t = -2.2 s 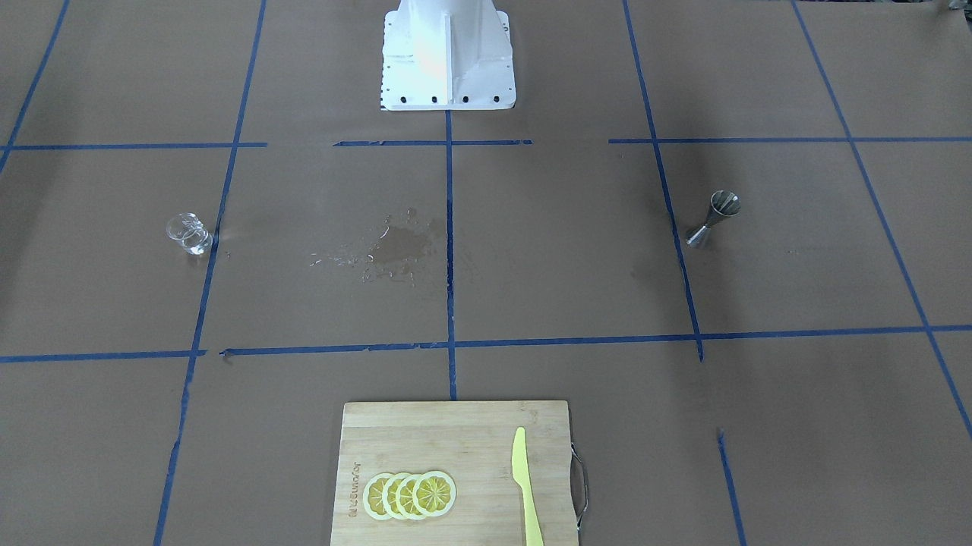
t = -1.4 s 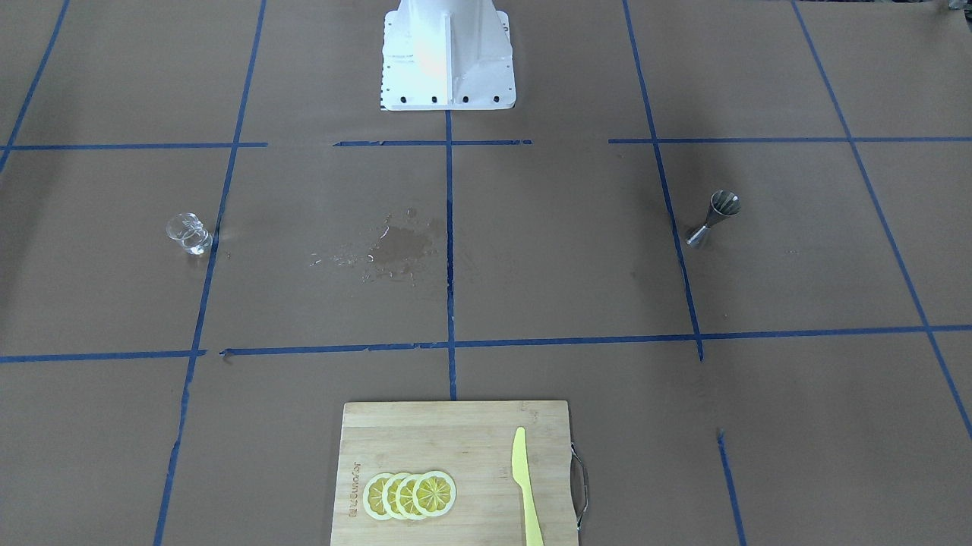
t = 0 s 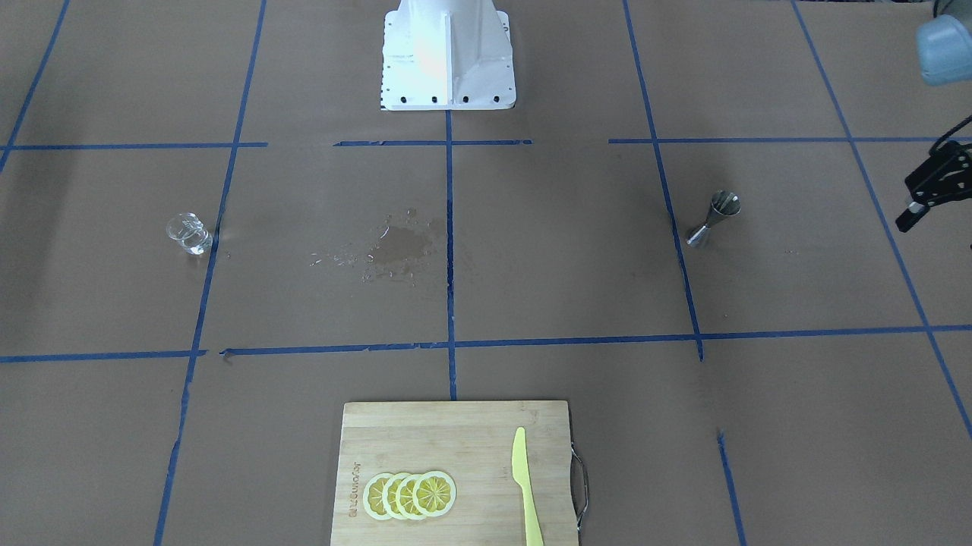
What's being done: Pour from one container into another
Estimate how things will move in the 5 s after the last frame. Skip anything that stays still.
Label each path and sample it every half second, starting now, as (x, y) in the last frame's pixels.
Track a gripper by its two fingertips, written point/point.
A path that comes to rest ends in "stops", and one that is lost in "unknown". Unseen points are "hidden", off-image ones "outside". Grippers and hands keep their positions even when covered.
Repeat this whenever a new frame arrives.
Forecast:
robot's left gripper: outside/(904, 228) (867, 181)/(803, 168) (780, 131)/(726, 130) (731, 119)/(689, 132) (693, 128)/(653, 147) (701, 153)/(659, 172) (721, 170)/(680, 193) (716, 185)/(677, 209) (722, 195)/(685, 220) (726, 199)/(690, 225) (729, 204)/(694, 229)
robot's right gripper: outside outside outside outside outside outside outside outside outside outside (37, 198)/outside

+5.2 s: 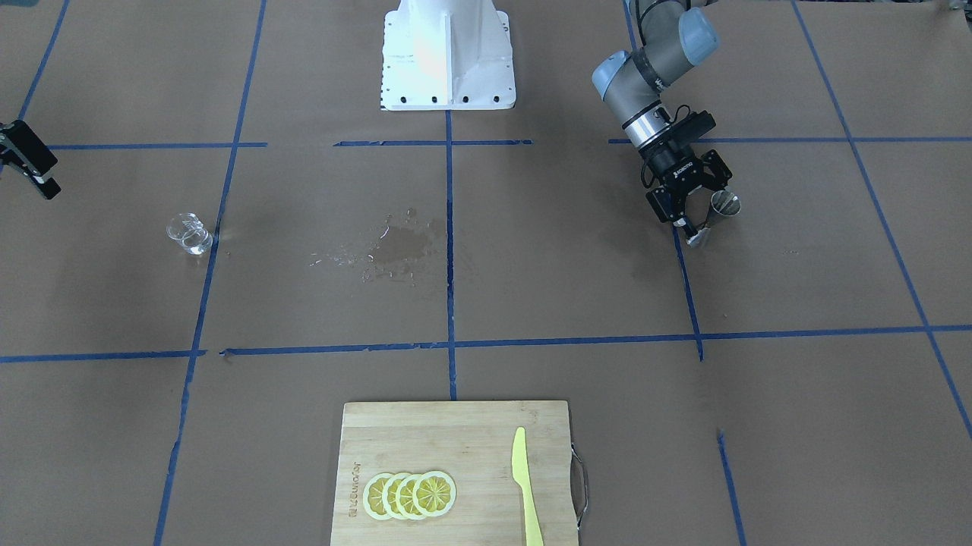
steel double-cone jigger: (714, 218) (714, 218) (714, 218) (717, 218) (723, 218) (730, 218) (721, 213) (688, 197) (640, 187) (591, 180) (553, 173)
robot's left gripper: (730, 209)/(696, 233) (734, 217)/(701, 241) (742, 225)/(714, 247) (728, 236)/(707, 252) (729, 239)/(711, 253) (737, 245)/(729, 251) (742, 237)/(734, 244) (699, 224)/(689, 230) (647, 224)/(634, 228) (582, 222)/(568, 222) (538, 229)/(526, 226)
robot's right gripper: (53, 195)/outside (78, 192)/(23, 182) (94, 189)/(40, 179) (96, 189)/(42, 178) (124, 186)/(72, 175) (145, 181)/(94, 170) (170, 181)/(117, 171) (206, 176)/(153, 168) (230, 170)/(178, 165) (232, 171)/(180, 166) (223, 182)/(167, 177)

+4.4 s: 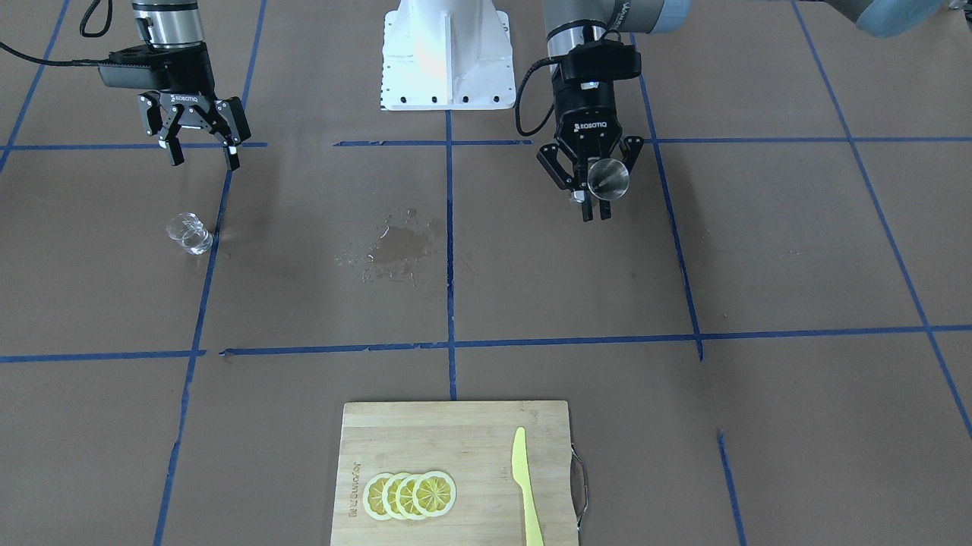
steel double-cone jigger: (601, 182) (564, 175) (526, 169) (517, 166) (518, 165) (521, 167) stops
small clear glass cup: (190, 234) (190, 234) (190, 234) (190, 234) (190, 234) (190, 234) (190, 234) (189, 234) (187, 234) (199, 225) (212, 215)
robot's left gripper: (606, 221)/(592, 223) (548, 234)/(535, 231) (507, 206)/(495, 200) (504, 201)/(493, 194) (508, 202)/(496, 196) (513, 204)/(501, 198) (515, 205)/(503, 199) (514, 205)/(503, 199) (515, 205)/(503, 199) (515, 204)/(504, 198) (525, 203)/(514, 197)
robot's right gripper: (233, 170)/(181, 165) (227, 177)/(173, 172) (212, 191)/(155, 186) (215, 201)/(158, 196) (220, 213)/(164, 207) (202, 227)/(145, 219) (216, 239)/(160, 231) (216, 246)/(164, 238) (212, 250)/(165, 243) (203, 251)/(174, 249) (224, 237)/(192, 238)

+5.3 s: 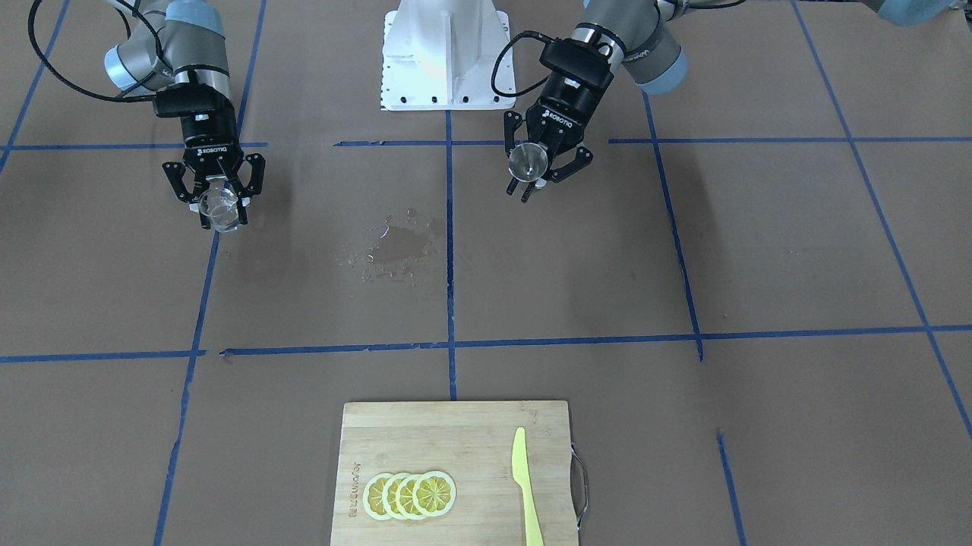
steel double-cone jigger: (530, 165) (486, 157) (452, 154) (438, 160) (426, 162) (415, 157) (407, 154) (401, 154) (392, 153) (372, 155) (368, 155)
small clear glass cup: (222, 208) (246, 194) (271, 176) (296, 148) (314, 130) (318, 134) (319, 136) (318, 137) (318, 137) (322, 132) (325, 123)
robot's left gripper: (517, 200)/(506, 194) (483, 185)/(473, 178) (444, 182)/(436, 175) (431, 191)/(423, 184) (418, 189)/(410, 182) (407, 182)/(399, 175) (403, 180)/(395, 172) (399, 183)/(391, 176) (388, 180)/(380, 172) (369, 182)/(360, 174) (363, 183)/(355, 175)
robot's right gripper: (251, 217)/(218, 223) (277, 201)/(244, 209) (292, 200)/(257, 206) (314, 171)/(277, 173) (340, 152)/(302, 147) (337, 160)/(300, 153) (333, 166)/(299, 157) (328, 168)/(295, 157) (330, 167)/(299, 155) (334, 163)/(303, 150) (336, 155)/(306, 142)

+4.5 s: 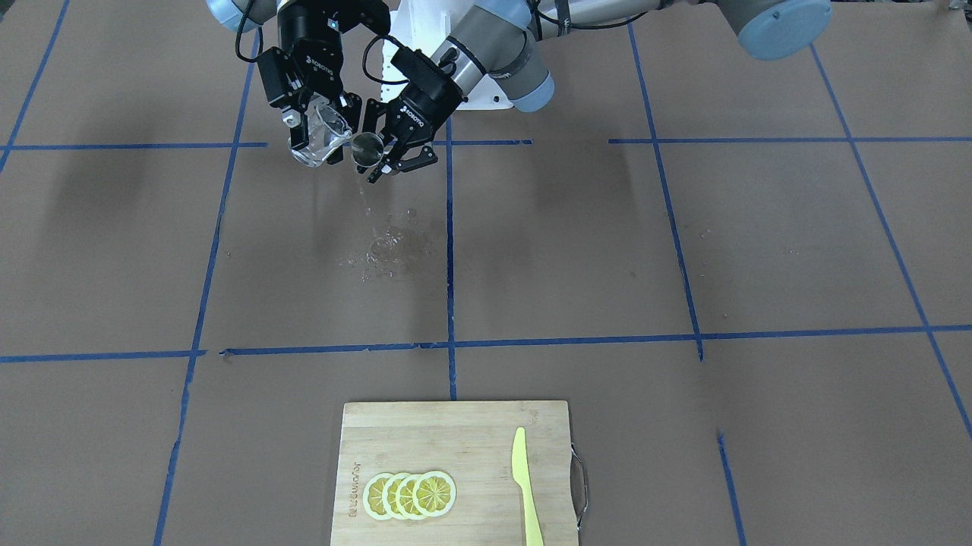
small clear glass cup: (322, 132) (325, 123) (328, 115) (325, 116) (323, 117) (322, 118) (321, 119) (320, 119) stops
robot's right gripper: (334, 163)/(303, 150) (336, 155)/(306, 142) (341, 144)/(312, 129) (338, 145)/(310, 129) (335, 146)/(307, 130) (333, 148)/(306, 130) (330, 149)/(305, 130) (328, 149)/(303, 129) (328, 145)/(303, 125) stops

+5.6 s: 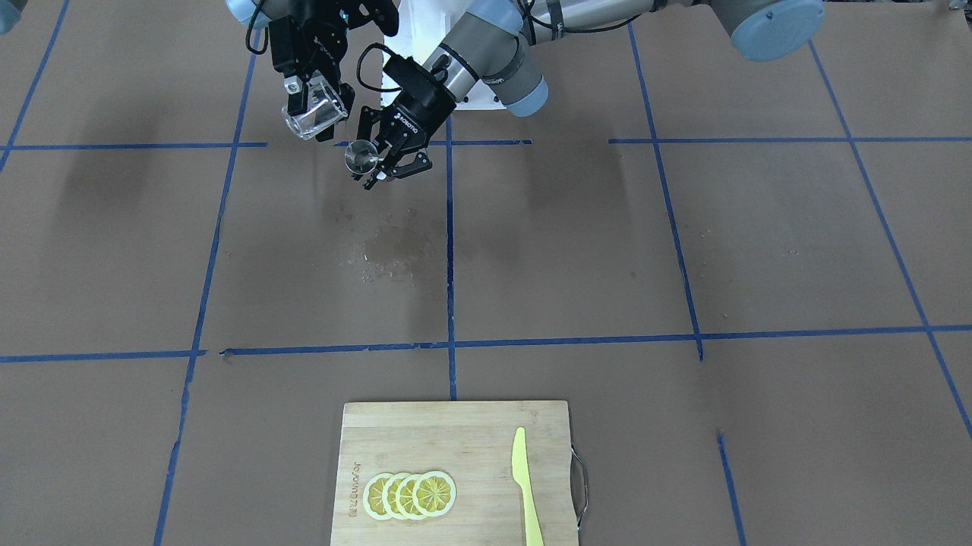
steel double-cone jigger: (366, 161) (367, 160) (367, 159) (369, 158) (372, 157) (410, 168) (458, 182) (497, 194) (509, 201) (521, 202) (528, 202)
small clear glass cup: (314, 109) (318, 104) (321, 100) (318, 92) (314, 82) (303, 75) (290, 68) (282, 66) (284, 81) (226, 178) (188, 240)
robot's left gripper: (364, 188)/(356, 181) (364, 188)/(356, 181) (364, 187)/(355, 180) (364, 184)/(355, 176) (377, 185)/(368, 177) (412, 190)/(401, 183) (473, 225)/(460, 219) (492, 237)/(479, 232) (503, 242)/(490, 237) (521, 243)/(508, 238) (535, 247)/(522, 243)
robot's right gripper: (323, 139)/(299, 117) (323, 138)/(299, 115) (329, 132)/(303, 109) (330, 118)/(299, 95) (324, 109)/(287, 87) (314, 102)/(273, 82) (306, 98)/(263, 81) (303, 88)/(257, 76) (306, 105)/(261, 94) (264, 204)/(219, 194) (185, 298)/(131, 298)

